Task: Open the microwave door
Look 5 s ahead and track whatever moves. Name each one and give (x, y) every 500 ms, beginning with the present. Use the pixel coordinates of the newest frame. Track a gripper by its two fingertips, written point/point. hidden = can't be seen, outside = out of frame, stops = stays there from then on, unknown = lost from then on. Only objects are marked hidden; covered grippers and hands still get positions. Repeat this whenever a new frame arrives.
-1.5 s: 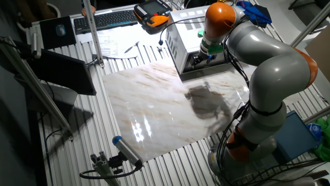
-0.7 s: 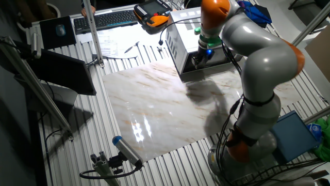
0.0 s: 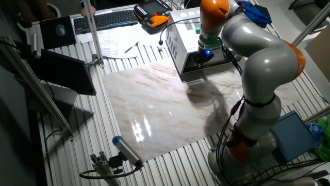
gripper: (197, 68)/(202, 66) (200, 67)/(200, 67) (200, 67)/(200, 67) (199, 67)/(199, 67) (199, 67)/(199, 67) (200, 67)/(200, 67) (204, 64)/(205, 63) (211, 60)/(214, 60) (219, 55)/(223, 54) (228, 53)/(230, 53) (234, 51)/(234, 51)

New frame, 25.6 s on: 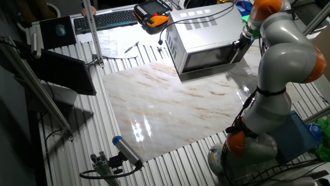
gripper: (233, 51)/(240, 49) (232, 52)/(239, 50) (232, 52)/(239, 50) (232, 52)/(239, 50) (232, 53)/(239, 51) (233, 53)/(238, 51) (235, 53)/(237, 52) (235, 53)/(237, 52) (235, 55)/(237, 55) (235, 57)/(237, 57) (234, 59)/(238, 58)

